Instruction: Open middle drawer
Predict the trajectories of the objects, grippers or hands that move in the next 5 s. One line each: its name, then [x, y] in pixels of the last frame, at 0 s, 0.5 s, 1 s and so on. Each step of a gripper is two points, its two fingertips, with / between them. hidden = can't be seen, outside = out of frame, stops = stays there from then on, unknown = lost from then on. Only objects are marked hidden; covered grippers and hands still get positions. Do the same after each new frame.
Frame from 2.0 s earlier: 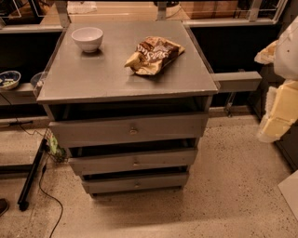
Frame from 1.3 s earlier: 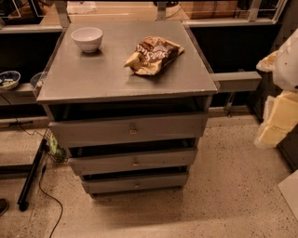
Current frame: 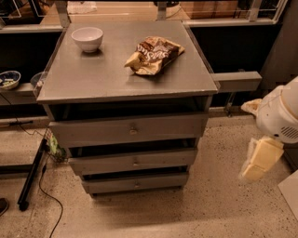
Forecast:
robot gripper: [242, 107]/[242, 178] [233, 126]/[238, 205] [229, 132]/[237, 214] [219, 130]/[225, 206] [203, 124]/[209, 191] [203, 125]/[208, 191] [201, 129]/[206, 192] [198, 129]/[202, 187] [194, 130]/[197, 186] [190, 132]/[192, 187] [184, 134]/[186, 186]

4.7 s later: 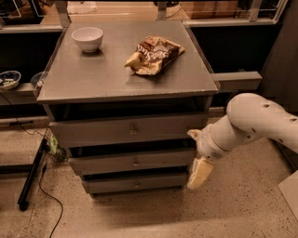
robot gripper: [188, 133]/[190, 187] [183, 134]/[185, 186] [177, 136]/[179, 185] [174, 138]/[176, 186] [171, 141]/[172, 186] [169, 142]/[169, 185] [169, 143]/[167, 187] [169, 145]/[164, 188] [167, 143]/[162, 185] stops

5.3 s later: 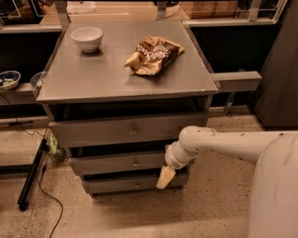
robot gripper: [166, 146]/[159, 187] [166, 144]/[156, 184] [165, 142]/[155, 180] [164, 141]/[154, 178] [161, 142]/[151, 177] [162, 144]/[152, 180] [163, 147]/[154, 186] [163, 146]/[153, 185] [162, 144]/[151, 181] [160, 144]/[150, 181] [159, 144]/[149, 181]

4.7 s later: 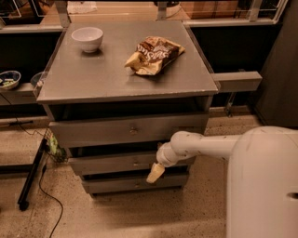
robot gripper: [159, 144]/[149, 181] [159, 144]/[149, 181] [159, 145]/[149, 182] [158, 146]/[149, 184] [158, 147]/[151, 186] [159, 149]/[152, 189] [159, 150]/[154, 191] [157, 146]/[152, 186] [155, 143]/[149, 182] stops

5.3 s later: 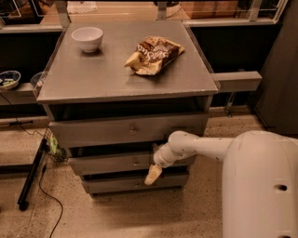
gray drawer with round knob: [134, 157] [134, 157] [134, 157] [134, 158] [134, 158] [134, 158] [134, 159] [134, 160] [134, 161] [134, 163] [134, 164]
robot gripper: [154, 145]/[147, 184] [154, 146]/[147, 183] [153, 147]/[146, 176] [152, 149]/[148, 167] [152, 149]/[148, 166] [152, 149]/[148, 166] [153, 150]/[149, 166] [152, 153]/[149, 166] [151, 154]/[149, 166] [150, 158]/[149, 167] [150, 160]/[150, 168]

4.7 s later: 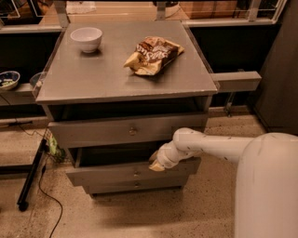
robot gripper: [150, 160]/[149, 167] [150, 161]/[150, 168] [151, 162]/[150, 169] [151, 163]/[151, 170] [151, 164]/[151, 172] [151, 164]/[151, 172] [151, 164]/[151, 172] [152, 163]/[150, 179] [158, 150]/[152, 192] [158, 149]/[151, 189] [159, 149]/[151, 189]

